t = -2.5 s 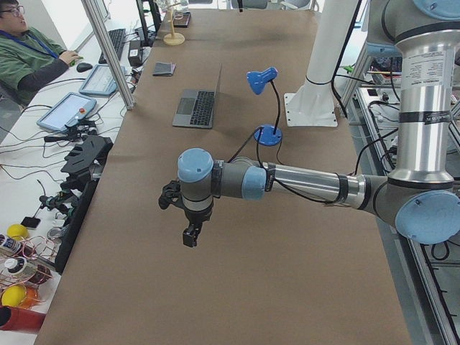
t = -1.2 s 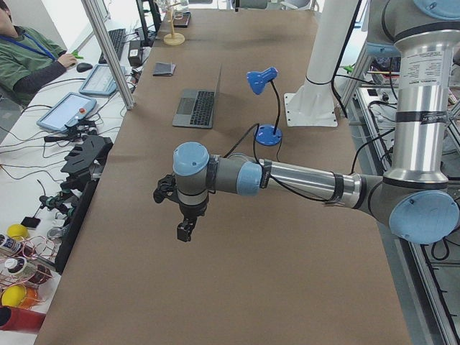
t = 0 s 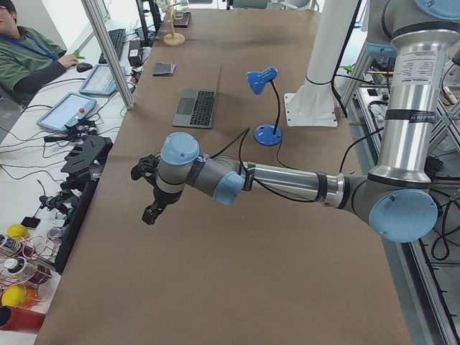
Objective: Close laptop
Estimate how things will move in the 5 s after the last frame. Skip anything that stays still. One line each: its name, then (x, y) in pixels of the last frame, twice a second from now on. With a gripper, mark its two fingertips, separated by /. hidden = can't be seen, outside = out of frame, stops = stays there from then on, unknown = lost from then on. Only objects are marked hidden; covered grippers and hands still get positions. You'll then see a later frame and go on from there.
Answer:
robot's left gripper: (151, 221)/(170, 203) (157, 207)/(174, 188) (178, 178)/(189, 159) (203, 145)/(205, 137) (217, 119)/(217, 119) (223, 103)/(223, 103) (228, 99)/(228, 99) (227, 97)/(227, 97) (225, 97)/(225, 97) (221, 97)/(221, 97) (212, 99)/(212, 99)
robot's right gripper: (230, 16)/(226, 8) (230, 17)/(227, 11) (230, 21)/(229, 19) (232, 28)/(232, 28) (235, 34)/(235, 34) (235, 49)/(235, 49) (237, 63)/(237, 63) (233, 69)/(233, 69) (223, 68)/(223, 68) (217, 68)/(217, 68) (213, 68)/(213, 68)

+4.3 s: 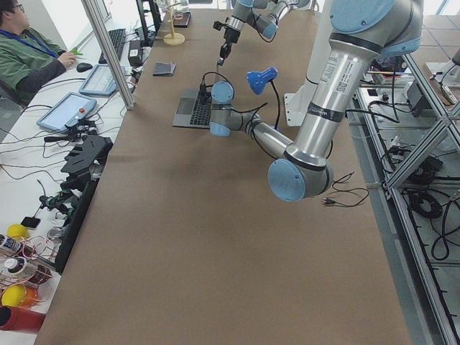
robot's left gripper: (224, 97)/(224, 97) (216, 98)/(216, 98) (207, 99)/(207, 99) (198, 99)/(198, 99) (186, 105)/(186, 105) (177, 116)/(177, 116) (175, 122)/(175, 122) (175, 109)/(175, 109) (168, 134)/(168, 133) (165, 200)/(172, 184) (192, 242)/(200, 217)
robot's right gripper: (219, 68)/(219, 68) (215, 68)/(215, 68) (210, 69)/(210, 69) (204, 70)/(204, 70) (198, 75)/(198, 75) (193, 83)/(193, 83) (192, 85)/(192, 85) (190, 69)/(190, 69) (198, 42)/(199, 41) (215, 18)/(215, 12) (231, 11)/(231, 4)

